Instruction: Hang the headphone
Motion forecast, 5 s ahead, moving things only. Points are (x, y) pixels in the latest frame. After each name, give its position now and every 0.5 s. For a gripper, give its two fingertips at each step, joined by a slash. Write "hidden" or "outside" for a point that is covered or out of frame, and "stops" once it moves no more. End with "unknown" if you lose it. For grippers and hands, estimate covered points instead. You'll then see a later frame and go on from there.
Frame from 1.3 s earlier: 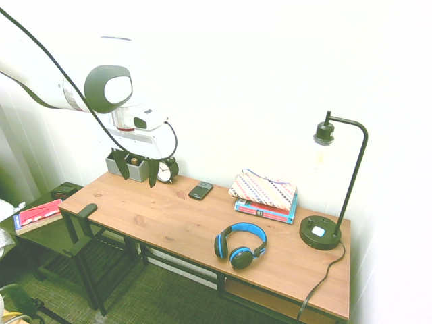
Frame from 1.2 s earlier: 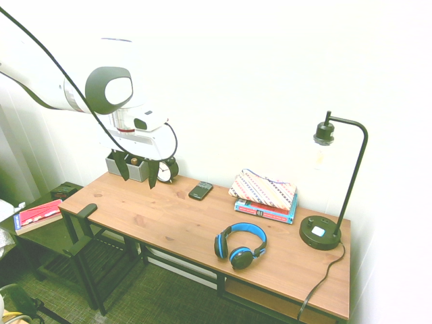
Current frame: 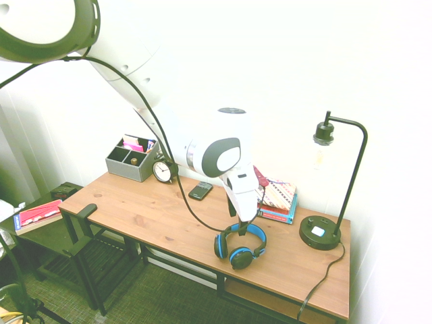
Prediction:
blue and black headphones: (240, 246) (240, 246) (240, 246) (240, 244) (246, 245) (262, 253) (227, 223) (131, 206) (71, 221) (60, 249) (66, 259)
gripper: (243, 232)/(234, 215) (246, 237)/(236, 219) (251, 235)/(241, 218) (254, 235)/(245, 219) (253, 232)/(248, 223) (254, 234)/(252, 231) (232, 204)/(231, 203) (115, 181)/(114, 180) (52, 205)/(51, 204) (44, 232)/(44, 232) (54, 243)/(53, 243)

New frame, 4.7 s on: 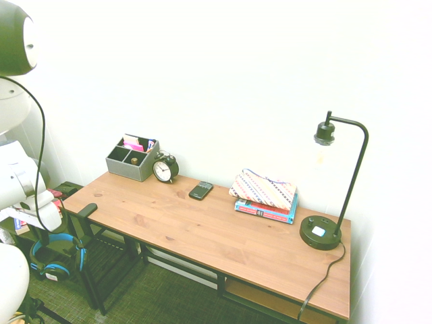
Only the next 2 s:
blue and black headphones: (58, 259) (71, 259) (75, 259) (80, 259) (87, 260)
gripper: (44, 242)/(43, 241) (58, 244)/(57, 243) (64, 244)/(64, 244) (59, 241)/(53, 238) (42, 230)/(25, 227)

